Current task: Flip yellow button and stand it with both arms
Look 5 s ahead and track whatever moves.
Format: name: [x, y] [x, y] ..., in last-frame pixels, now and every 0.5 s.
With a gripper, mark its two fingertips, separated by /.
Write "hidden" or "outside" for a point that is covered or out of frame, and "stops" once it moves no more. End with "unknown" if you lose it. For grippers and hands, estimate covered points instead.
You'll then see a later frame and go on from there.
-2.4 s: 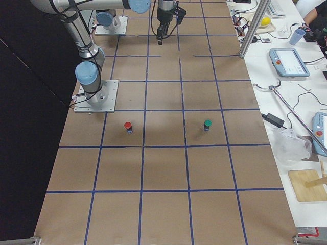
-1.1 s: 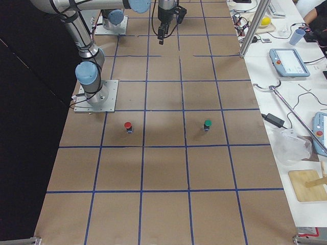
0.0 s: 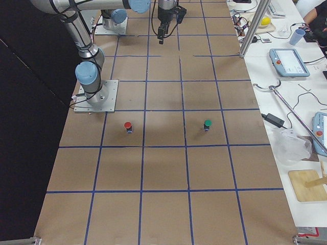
robot's left gripper: [171, 1]/[165, 5] [170, 3]/[165, 6] [170, 2]/[168, 4] outside outside outside outside outside outside outside outside
robot's right gripper: [166, 34]/[161, 44] [166, 34]/[161, 43] [166, 34]/[161, 43] [166, 34]/[161, 43] [165, 34]/[161, 43] [166, 35]/[161, 44] [171, 28]/[162, 38] [178, 20]/[163, 27] [174, 4]/[158, 8] outside outside

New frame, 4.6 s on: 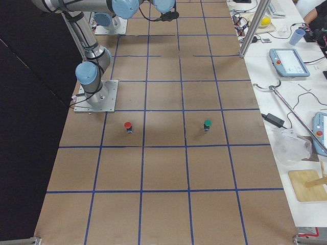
yellow push button: hidden hidden hidden hidden hidden hidden hidden hidden hidden [166, 77] [168, 95]
robot's left gripper: outside outside outside outside outside outside outside outside [184, 1]/[185, 5] outside outside
robot's right gripper: outside outside outside outside outside outside outside/[166, 2] [171, 23]/[165, 28] [165, 47]/[163, 53] [168, 72]/[170, 78] [169, 93]/[173, 98]

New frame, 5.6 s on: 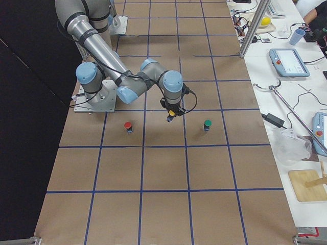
yellow push button: [170, 116] [170, 120] [170, 123] [168, 123] stops
robot's right gripper: [169, 114]/[175, 117] [169, 116]/[176, 118] [167, 119]/[174, 121] [167, 120]/[174, 121] [165, 120]/[171, 121] [162, 118]/[172, 120] [160, 116]/[175, 121] [161, 102]/[174, 112] [166, 72]/[175, 83] [161, 45]/[162, 56] [156, 36]/[154, 47]

